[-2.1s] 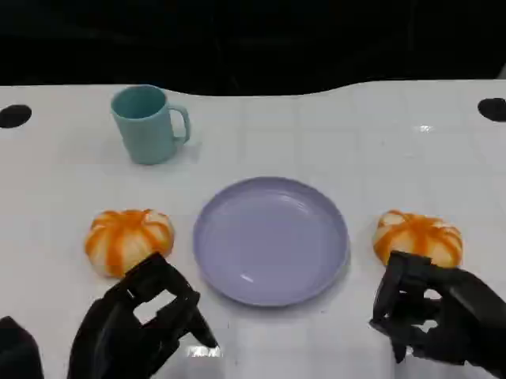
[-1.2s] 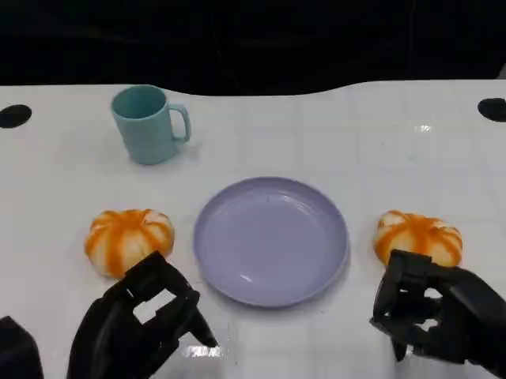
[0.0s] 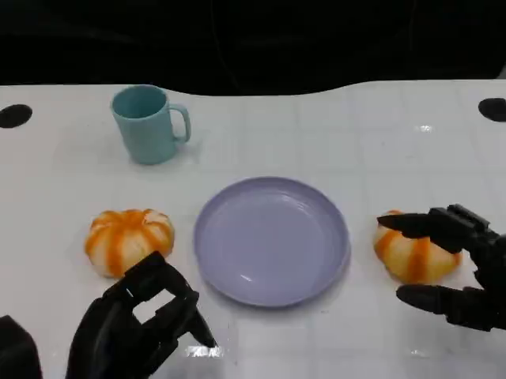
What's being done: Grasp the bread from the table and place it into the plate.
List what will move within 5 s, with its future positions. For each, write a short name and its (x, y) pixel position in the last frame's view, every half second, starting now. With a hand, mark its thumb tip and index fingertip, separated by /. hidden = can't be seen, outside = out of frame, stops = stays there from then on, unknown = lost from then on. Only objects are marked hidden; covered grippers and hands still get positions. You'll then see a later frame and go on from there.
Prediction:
orange striped bread roll: (417, 246) (417, 246) (417, 246) (417, 246) (417, 246) (417, 246) (417, 246) (417, 246) (422, 244) (426, 242) (425, 236)
right robot hand: (397, 293)/(377, 220) (417, 316)/(381, 220) (419, 321)/(376, 228) (421, 316)/(376, 231) (415, 305)/(372, 227) (408, 294)/(368, 224) (392, 291)/(354, 229) (395, 288)/(358, 234) (398, 277)/(370, 236) (401, 266)/(382, 239) (400, 253)/(389, 238)

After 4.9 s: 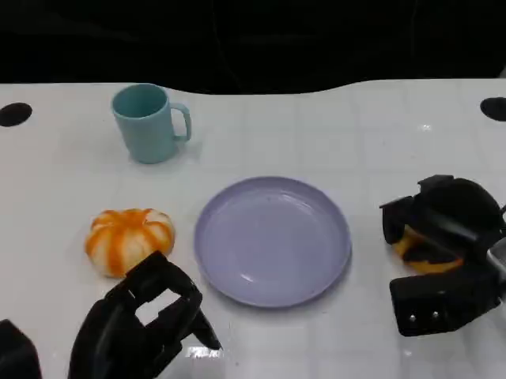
orange striped bread roll: (429, 241) (408, 218) (387, 196) (338, 190) (299, 214) (279, 229) (262, 239) (246, 249) stops
right robot hand: (403, 257)/(391, 241) (388, 237)/(379, 226) (372, 216)/(367, 211) (334, 212)/(328, 208) (293, 229)/(290, 227) (289, 241)/(276, 216) (294, 252)/(268, 197) (299, 262)/(260, 178) (337, 283)/(312, 232) (374, 303)/(364, 285) (381, 314)/(375, 304)

